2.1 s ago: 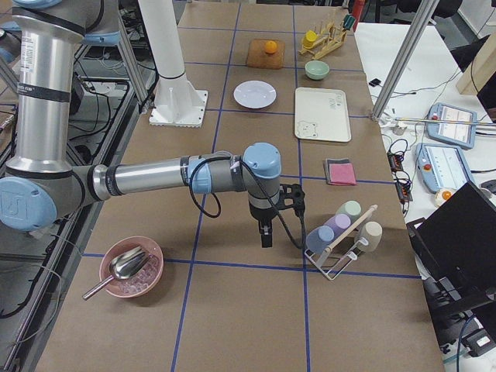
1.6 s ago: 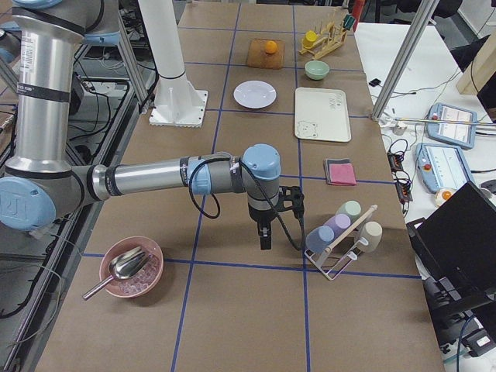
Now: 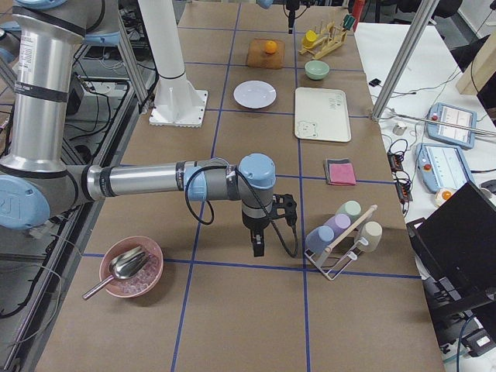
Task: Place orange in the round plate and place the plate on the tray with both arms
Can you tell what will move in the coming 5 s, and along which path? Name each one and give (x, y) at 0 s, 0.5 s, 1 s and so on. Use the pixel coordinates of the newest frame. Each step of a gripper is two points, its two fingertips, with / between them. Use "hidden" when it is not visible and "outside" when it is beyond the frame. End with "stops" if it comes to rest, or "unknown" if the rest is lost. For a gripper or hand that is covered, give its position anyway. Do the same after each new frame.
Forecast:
orange: (270, 47) (270, 47) (270, 47) (270, 47) (270, 47) (271, 47) (272, 46) (274, 45) (277, 51) (269, 65) (259, 81)
robot's left gripper: (292, 30)/(290, 36) (284, 39)/(281, 46) (278, 38)/(275, 45) (275, 40)/(273, 48) (274, 43)/(271, 51) (273, 44)/(270, 51) (273, 44)/(270, 51) (274, 43)/(272, 48) (280, 50)/(278, 55) (271, 65)/(268, 71) (261, 79)/(258, 86)

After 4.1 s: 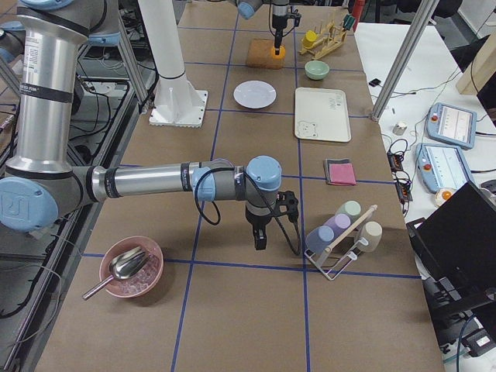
orange: (277, 52) (267, 69) (258, 82) (254, 87) (251, 91) stops
robot's left gripper: (279, 53)/(277, 59) (269, 68)/(266, 75) (260, 80)/(256, 88) (254, 85)/(251, 93) (255, 81)/(251, 91) (259, 78)/(254, 87) (261, 77)/(256, 86) (261, 77)/(256, 86) (261, 77)/(256, 86) (262, 77)/(257, 85) (271, 68)/(266, 76)
robot's right gripper: (255, 220)/(259, 246) (255, 220)/(258, 245) (254, 220)/(258, 245) (254, 219)/(258, 244) (255, 211)/(259, 236) (258, 187)/(261, 212) (260, 153)/(264, 176) (259, 138)/(265, 159) (269, 129)/(275, 150) (282, 118)/(289, 138) (286, 108)/(291, 128)

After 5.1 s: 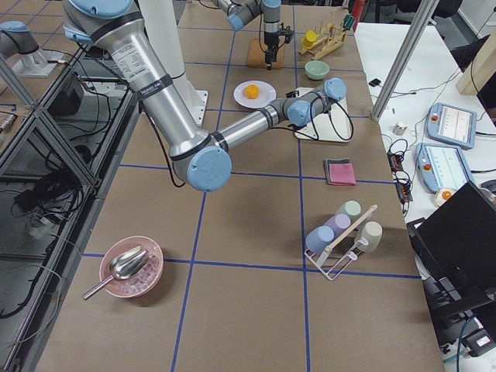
robot's left gripper: (274, 65)/(269, 73) (287, 48)/(281, 55) (288, 44)/(282, 52) (288, 43)/(282, 50) (291, 36)/(286, 43) stops
robot's right gripper: (285, 106)/(289, 126) (281, 98)/(286, 117) (268, 104)/(272, 123) (261, 122)/(266, 141) (265, 116)/(271, 134) (265, 108)/(271, 126) (265, 110)/(269, 128) (259, 106)/(260, 123) (254, 103)/(252, 120) (247, 95)/(244, 113) (243, 92)/(239, 109)

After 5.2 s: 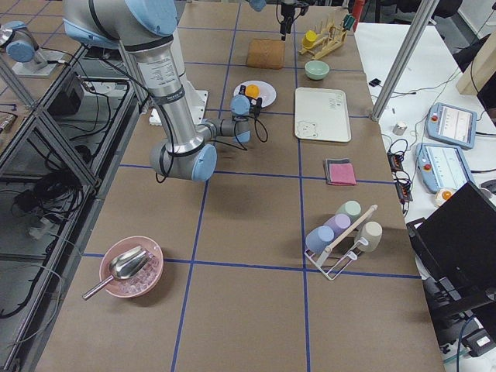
orange: (251, 91) (252, 91) (252, 91) (252, 90) (258, 88) (276, 83) (293, 83) (307, 94) (309, 98) (312, 102) (315, 106)
round white plate: (255, 95) (255, 95) (255, 94) (255, 94) (261, 91) (278, 86) (296, 88) (309, 99) (312, 104) (315, 108) (317, 112)
robot's right gripper: (244, 91)/(240, 108) (249, 93)/(245, 110) (252, 95)/(248, 109) (250, 101)/(249, 103) (250, 99)/(250, 100) (264, 90)/(263, 92) (287, 94)/(286, 96) (299, 103)/(298, 105) (305, 111)/(304, 113) (306, 115)/(305, 117) (308, 113)/(304, 119)

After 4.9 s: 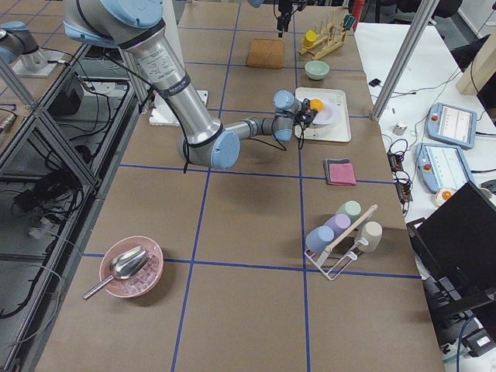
robot's left gripper: (286, 33)/(281, 39) (286, 33)/(281, 38) (286, 32)/(281, 38) (288, 28)/(284, 33) (290, 19)/(285, 25) (290, 15)/(285, 21) (290, 14)/(285, 21) (289, 14)/(285, 21) (290, 14)/(285, 20) (291, 11)/(287, 17) (294, 5)/(290, 12)
robot's right gripper: (308, 114)/(305, 119) (309, 104)/(300, 120) (301, 118)/(291, 135) (285, 153)/(276, 173) (264, 189)/(256, 210) (244, 218)/(239, 241) (248, 230)/(245, 254) (271, 229)/(272, 255) (286, 222)/(289, 247) (285, 223)/(288, 247) (277, 231)/(281, 256)

